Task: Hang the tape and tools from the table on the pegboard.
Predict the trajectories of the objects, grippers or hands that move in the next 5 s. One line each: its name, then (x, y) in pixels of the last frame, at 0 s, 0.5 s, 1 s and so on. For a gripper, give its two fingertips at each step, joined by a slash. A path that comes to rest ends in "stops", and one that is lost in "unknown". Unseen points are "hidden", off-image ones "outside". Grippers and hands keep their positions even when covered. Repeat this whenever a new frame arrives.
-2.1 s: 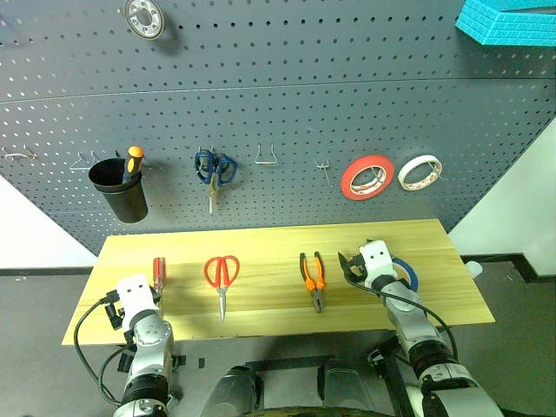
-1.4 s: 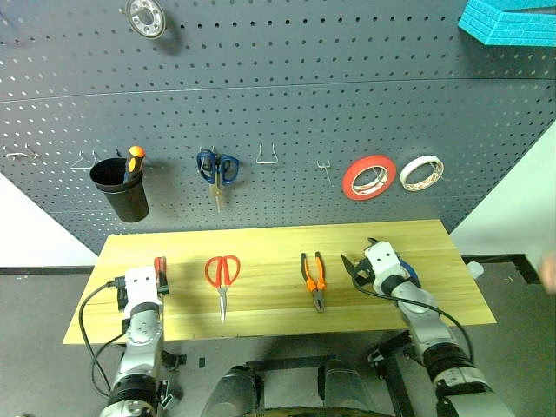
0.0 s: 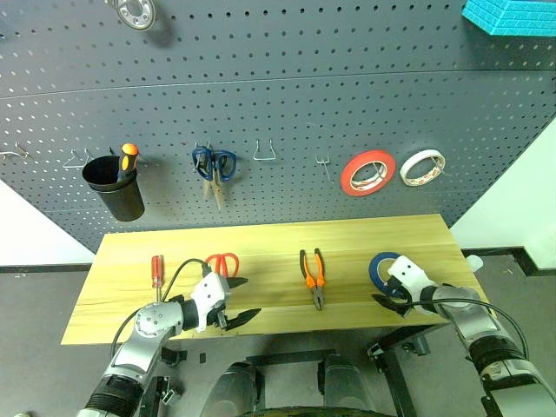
blue tape roll: (392, 274) (392, 274) (390, 275) (338, 232) (326, 174) (323, 178) (315, 176) (303, 174) (291, 174) stops
orange and black pliers: (314, 277) (314, 277) (314, 277) (314, 277) (314, 277) (312, 277) (306, 275) (300, 274) (292, 273) (289, 272) (284, 260)
red-handled scissors: (222, 279) (222, 279) (222, 279) (222, 279) (222, 279) (220, 279) (214, 280) (207, 282) (199, 285) stops
red-handled screwdriver: (158, 284) (158, 284) (158, 284) (158, 284) (158, 284) (156, 285) (150, 288) (142, 293) (133, 300) stops
left gripper: (248, 280)/(261, 308) (249, 291)/(261, 322) (242, 293)/(254, 323) (221, 286)/(238, 312) (226, 266)/(245, 292) (230, 262)/(248, 289) (219, 278)/(230, 310) (202, 295)/(207, 329) (195, 298)/(197, 331) (196, 308)/(200, 341) (196, 295)/(204, 326)
right gripper: (385, 279)/(372, 295) (381, 273)/(370, 293) (381, 278)/(378, 289) (338, 248)/(339, 258) (325, 197)/(330, 209) (320, 232)/(324, 258) (305, 251)/(305, 280) (294, 259)/(297, 280) (286, 265)/(286, 280) (285, 271)/(282, 280) (284, 261)/(280, 269)

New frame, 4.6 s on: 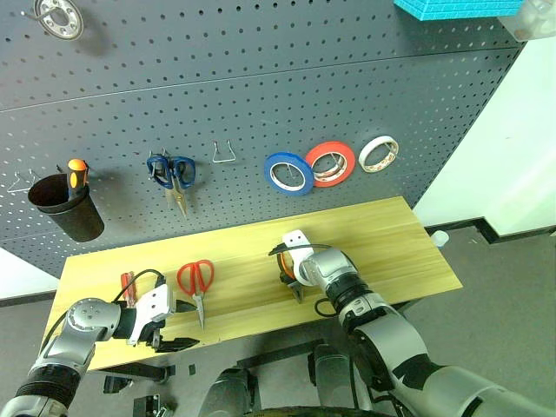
blue tape roll: (288, 174) (287, 173) (286, 173) (294, 171) (310, 161) (316, 154) (318, 152) (321, 153) stops
orange and black pliers: (291, 272) (282, 257) (274, 242) (209, 162) (208, 85) (223, 87) (232, 102) (257, 108) (261, 109) stops
red-handled scissors: (196, 287) (196, 287) (196, 287) (202, 283) (207, 272) (208, 265) (208, 264) (211, 263) (211, 263) (211, 263) (200, 247)
red-handled screwdriver: (130, 302) (130, 302) (130, 302) (136, 297) (141, 282) (141, 273) (141, 272) (145, 270) stops
left gripper: (196, 308)/(200, 341) (196, 292)/(205, 322) (195, 276)/(209, 303) (172, 243)/(196, 264) (172, 247)/(201, 268) (172, 249)/(203, 270) (173, 246)/(203, 267) (163, 263)/(201, 270) (182, 271)/(217, 273) (193, 271)/(223, 272) (188, 256)/(213, 258)
right gripper: (287, 271)/(283, 280) (283, 258)/(279, 266) (279, 245)/(275, 253) (233, 170)/(223, 186) (225, 91)/(204, 116) (232, 77)/(208, 106) (255, 72)/(223, 116) (285, 154)/(258, 207) (298, 216)/(293, 264) (308, 240)/(309, 286) (309, 238)/(310, 284)

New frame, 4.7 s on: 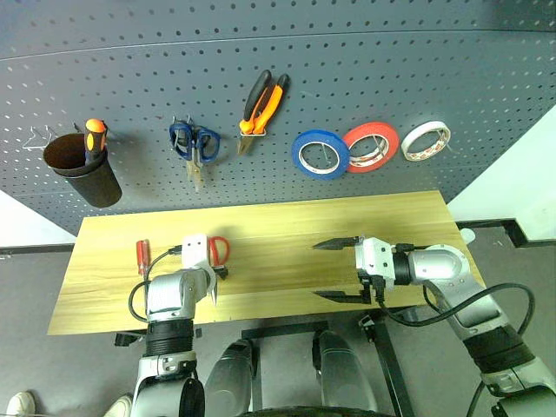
red-handled scissors: (211, 263) (193, 237) (175, 210) (158, 179) (164, 163) (192, 159) (191, 161) (182, 161) stops
red-handled screwdriver: (144, 270) (146, 269) (149, 268) (149, 269) (148, 270) (148, 270) (148, 270) (148, 270) (148, 270) (137, 276) (85, 207)
left gripper: (196, 270)/(224, 271) (182, 247)/(205, 249) (168, 224)/(186, 226) (156, 195)/(171, 199) (162, 179)/(177, 182) (158, 184)/(191, 190) (135, 226)/(178, 228) (122, 253)/(161, 255) (124, 259)/(153, 261) (127, 265)/(143, 266) outside
right gripper: (312, 247)/(314, 292) (308, 232)/(307, 278) (303, 216)/(300, 264) (299, 201)/(294, 251) (298, 197)/(293, 248) (298, 199)/(293, 250) (297, 216)/(294, 265) (296, 231)/(294, 279) (300, 236)/(297, 283) (303, 235)/(300, 280) (301, 205)/(296, 253)

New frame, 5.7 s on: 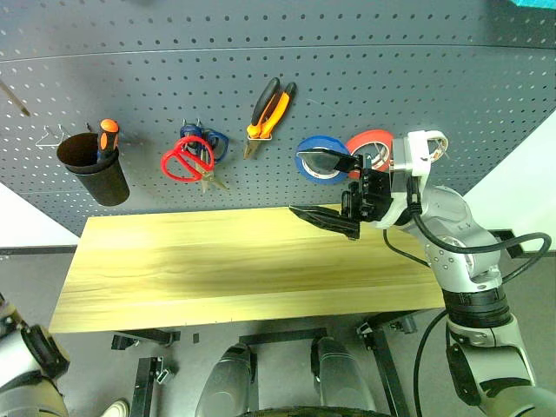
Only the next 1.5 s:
red-handled screwdriver: (1, 83) (45, 87) (92, 144) (103, 146)
left gripper: outside (12, 45)/(38, 49) (41, 125)/(81, 140) (76, 215)/(113, 235)
right gripper: (296, 154)/(288, 207) (297, 160)/(289, 212) (316, 185)/(305, 230) (341, 216)/(328, 255)

